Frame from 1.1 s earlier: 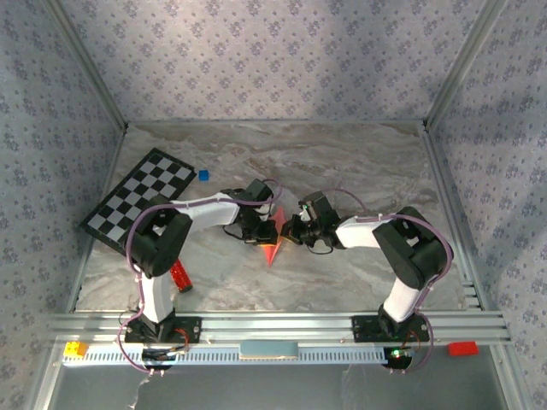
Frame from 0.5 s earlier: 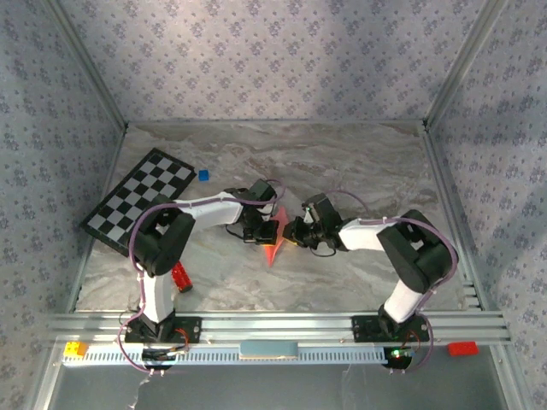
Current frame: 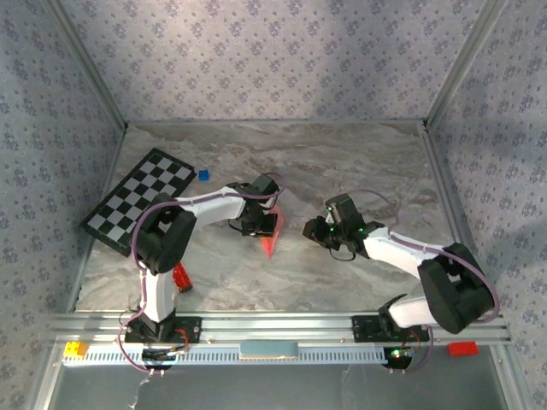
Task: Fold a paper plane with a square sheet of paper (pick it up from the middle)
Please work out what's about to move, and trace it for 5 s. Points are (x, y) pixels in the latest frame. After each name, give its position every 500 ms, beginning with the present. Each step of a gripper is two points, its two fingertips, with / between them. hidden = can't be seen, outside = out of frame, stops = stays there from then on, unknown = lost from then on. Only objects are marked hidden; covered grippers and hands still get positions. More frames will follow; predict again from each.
red paper plane: (271, 229) (268, 228) (270, 228) (272, 227) (273, 226) (273, 224) (270, 221) stops
robot's left gripper: (268, 236)/(268, 236) (264, 236)/(266, 236) (265, 235)/(268, 235) (264, 236)/(271, 236) (264, 235)/(273, 235) (263, 233)/(274, 233) (259, 227)/(272, 226) (211, 201)/(242, 198) (128, 213)/(159, 201) (148, 202)/(176, 196) (154, 199)/(183, 195)
robot's right gripper: (304, 232)/(310, 235) (318, 235)/(325, 239) (320, 238)/(327, 243) (322, 237)/(329, 242) (322, 237)/(329, 242) (326, 234)/(333, 239) (338, 224)/(347, 231) (366, 187)/(388, 192) (368, 207)/(388, 207) (366, 196)/(395, 197) (366, 195)/(395, 197)

